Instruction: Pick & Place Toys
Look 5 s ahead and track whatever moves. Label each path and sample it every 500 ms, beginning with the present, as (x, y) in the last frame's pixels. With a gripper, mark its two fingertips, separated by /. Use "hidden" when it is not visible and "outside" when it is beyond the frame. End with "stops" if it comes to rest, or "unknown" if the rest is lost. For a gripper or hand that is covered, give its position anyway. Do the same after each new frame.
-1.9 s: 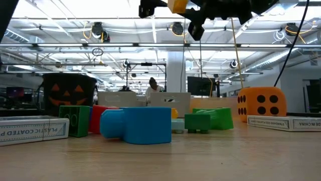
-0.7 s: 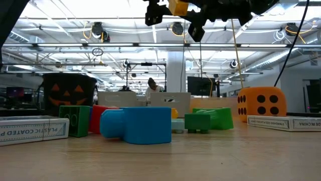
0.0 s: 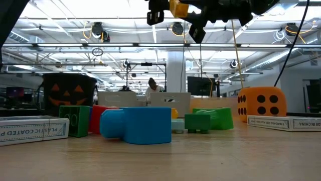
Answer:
yellow toy block: (179, 8) (179, 8) (178, 8) (170, 18) (151, 40) (131, 61) (122, 77) (123, 86) (122, 93) hidden hidden
robot's left gripper: (176, 7)/outside (177, 6)/outside (177, 5)/outside (171, 15)/(172, 6) (152, 37)/(154, 32) (128, 58)/(131, 56) (123, 77)/(128, 75) (123, 82)/(128, 82) (123, 90)/(128, 90) (125, 96)/(130, 96) (124, 101)/(129, 100)
robot's right gripper: (179, 4)/(177, 14) (179, 3)/(177, 14) (180, 2)/(176, 17) (181, 2)/(177, 22) (184, 3)/(181, 21) (186, 19)/(186, 36) (185, 24)/(186, 40) stops

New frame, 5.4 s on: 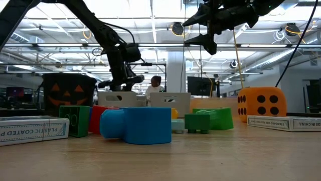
robot's left gripper: (125, 102)/(130, 101) (124, 102)/(131, 101) (126, 100)/(133, 99) (130, 79)/(135, 77) outside outside outside outside outside outside (128, 2)/outside
robot's right gripper: (184, 26)/(186, 42) (184, 26)/(186, 42) (184, 26)/(186, 42) (184, 26)/(186, 42) (183, 26)/(185, 41) (183, 23)/(185, 39) (184, 11)/(184, 30) outside/(175, 13) outside (176, 18)/(178, 30) (186, 64)/(184, 69)

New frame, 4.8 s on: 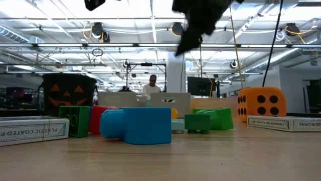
light green toy block: (201, 115) (201, 115) (201, 115) (201, 115) (201, 115) (199, 114) (197, 113) (194, 109) hidden hidden hidden
robot's left gripper: outside (129, 2)/outside (131, 7)/outside (131, 8)/outside (131, 9)/outside (131, 9)/outside (131, 8)/outside (131, 8)/outside (132, 7)/outside outside outside
robot's right gripper: (180, 46)/(178, 54) (199, 73)/(197, 76) (203, 86)/(198, 86) (204, 102)/(198, 101) (207, 105)/(201, 103) (211, 110)/(204, 108) (207, 109)/(204, 108) (203, 105)/(203, 105) (182, 42)/(182, 42) outside outside

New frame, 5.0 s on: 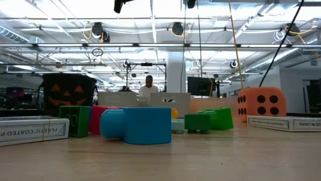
light green toy block: hidden hidden hidden hidden hidden hidden hidden hidden hidden (143, 12) (133, 42)
robot's left gripper: outside outside outside outside outside outside outside outside outside (143, 10)/(146, 4) (130, 56)/(136, 53)
robot's right gripper: outside outside outside outside outside outside outside outside outside outside/(179, 6) (186, 9)/(187, 18)

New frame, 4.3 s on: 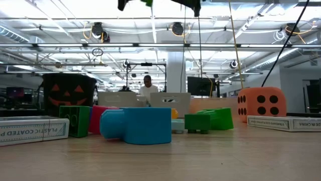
light green toy block: (147, 0) (137, 30) (127, 60) (118, 86) (115, 94) (115, 96) (115, 97) (115, 99) (113, 99) stops
robot's left gripper: outside (134, 40)/(138, 36) (123, 75)/(129, 73) (118, 90)/(124, 89) (115, 95)/(121, 95) (117, 97)/(123, 97) (115, 99)/(121, 99) (117, 103)/(123, 103) (116, 103)/(122, 103) (111, 101)/(117, 102) (116, 95)/(121, 96)
robot's right gripper: outside/(173, 1) (184, 4)/(185, 14) (187, 12)/(189, 21) (189, 15)/(190, 23) (189, 16)/(190, 24) (190, 16)/(190, 24) (190, 17)/(191, 24) (190, 19)/(191, 26) (188, 31)/(190, 38) (189, 26)/(191, 32) (190, 27)/(192, 34)

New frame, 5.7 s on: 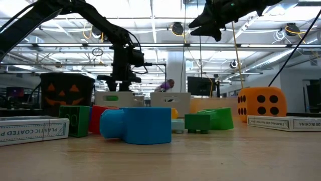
robot's left gripper: (114, 99)/(120, 99) (117, 104)/(122, 104) (118, 104)/(124, 104) (117, 104)/(123, 104) (118, 104)/(124, 104) (118, 104)/(124, 104) (117, 105)/(125, 105) (118, 104)/(125, 104) (127, 75)/(132, 74) (148, 3)/outside outside
robot's right gripper: (190, 27)/(192, 34) (190, 27)/(192, 34) (190, 28)/(192, 34) (190, 28)/(192, 34) (190, 28)/(192, 34) (190, 28)/(192, 34) (190, 28)/(192, 34) (190, 27)/(192, 34) (190, 26)/(192, 34) (189, 23)/(191, 32) (183, 5)/(185, 17)

